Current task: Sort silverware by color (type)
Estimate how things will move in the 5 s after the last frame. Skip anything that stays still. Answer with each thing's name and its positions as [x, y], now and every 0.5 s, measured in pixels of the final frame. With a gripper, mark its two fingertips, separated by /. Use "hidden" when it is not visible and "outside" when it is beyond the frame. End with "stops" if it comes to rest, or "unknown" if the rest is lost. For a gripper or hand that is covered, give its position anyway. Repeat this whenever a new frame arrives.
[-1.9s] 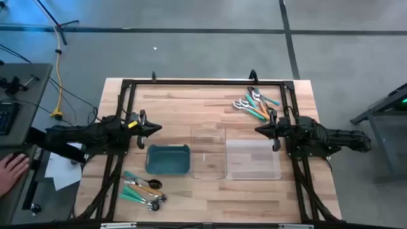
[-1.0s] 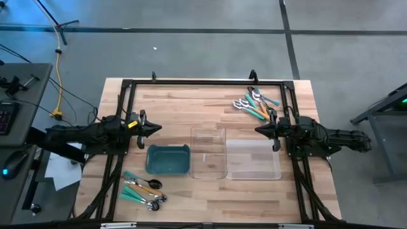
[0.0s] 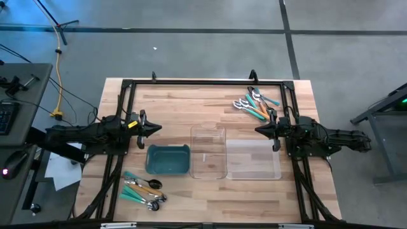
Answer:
robot's right gripper: [255, 129]/[255, 129] [255, 129]/[255, 129] [255, 129]/[255, 129] [255, 129]/[255, 129] [255, 129]/[255, 129] [260, 121]/[260, 121] [270, 108]/[270, 108] [274, 85]/[275, 82] [254, 101]/[258, 98] [254, 106]/[260, 104] [256, 104]/[261, 102]

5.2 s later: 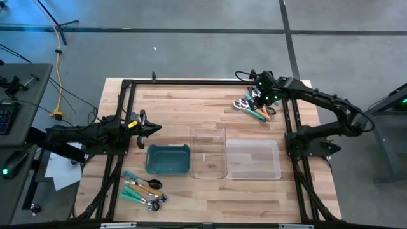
robot's right gripper: [256, 105]/[261, 103] [255, 111]/[260, 108] [254, 111]/[259, 109] [251, 109]/[256, 107] [252, 107]/[257, 106] [251, 109]/[256, 108] [251, 109]/[256, 108] [248, 108]/[254, 106] [249, 109]/[255, 107] [248, 106]/[254, 104] [244, 110]/[249, 107]

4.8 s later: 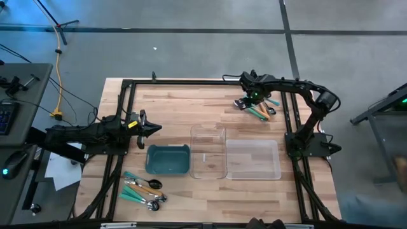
green-handled metal spoon: [250, 110] [249, 110] [250, 111] [247, 113] [247, 113] [239, 114] [229, 108] [218, 110] [211, 113] stops
robot's left gripper: [162, 128]/[162, 128] [162, 128]/[162, 128] [162, 128]/[162, 128] [162, 128]/[162, 128] [162, 128]/[162, 128] [162, 128]/[162, 128] [162, 128]/[162, 128] [162, 128]/[162, 128] [162, 127]/[162, 127] [154, 113]/[154, 113] [173, 110]/[173, 112]
robot's right gripper: [247, 107]/[252, 105] [245, 111]/[249, 108] [245, 113]/[249, 110] [246, 112]/[247, 112] [246, 114]/[246, 113] [238, 115]/[239, 115] [228, 111]/[228, 110] [211, 108]/[211, 107] stops

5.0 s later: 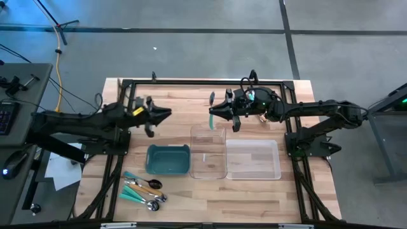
green-handled metal spoon: [211, 111] [211, 109] [211, 110] [212, 110] [212, 110] [212, 110] [210, 109] [197, 107] [174, 110] [168, 113] [170, 125]
robot's left gripper: [173, 110]/[173, 112] [189, 110]/[190, 117] [190, 112]/[190, 119] [210, 114]/[210, 122] [216, 117]/[215, 124] [217, 116]/[218, 119] [217, 115]/[217, 117] [203, 114]/[203, 116] [179, 118]/[179, 120] [176, 117]/[176, 120] [176, 123]/[175, 126]
robot's right gripper: [210, 111]/[210, 110] [210, 110]/[210, 109] [210, 110]/[210, 109] [210, 110]/[210, 110] [210, 111]/[210, 110] [210, 111]/[210, 110] [211, 114]/[209, 108] [223, 106]/[223, 98] [228, 104]/[228, 95] stops

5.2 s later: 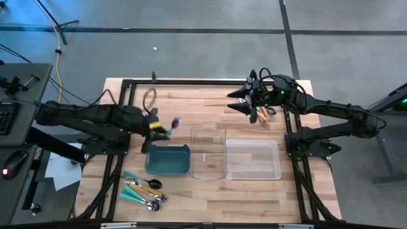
green-handled metal spoon: [170, 130] [172, 157] [171, 162] stops
robot's left gripper: [170, 137]/[169, 139] [164, 159]/[164, 161] [161, 158]/[160, 160] [162, 156]/[160, 160] [161, 155]/[159, 160] [176, 118]/[177, 122] [179, 95]/[180, 99] [182, 103]/[182, 103] [182, 107]/[182, 107] stops

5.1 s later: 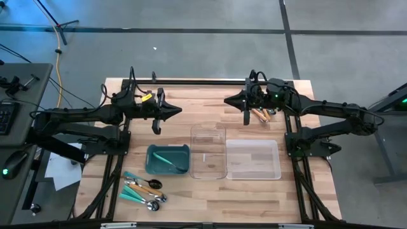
wooden-handled metal spoon: [253, 109] [253, 109] [253, 109] [253, 109] [253, 109] [253, 109] [252, 108] [250, 106] [246, 104] [238, 105] [229, 105]
robot's right gripper: [225, 101]/[225, 100] [225, 100]/[225, 100] [230, 91]/[230, 91] [254, 103]/[254, 103] [252, 108]/[254, 107] [250, 110]/[255, 107] [251, 112]/[254, 110] [251, 111]/[251, 110] [245, 105]/[245, 104] [238, 116]/[239, 115] [227, 104]/[228, 104]

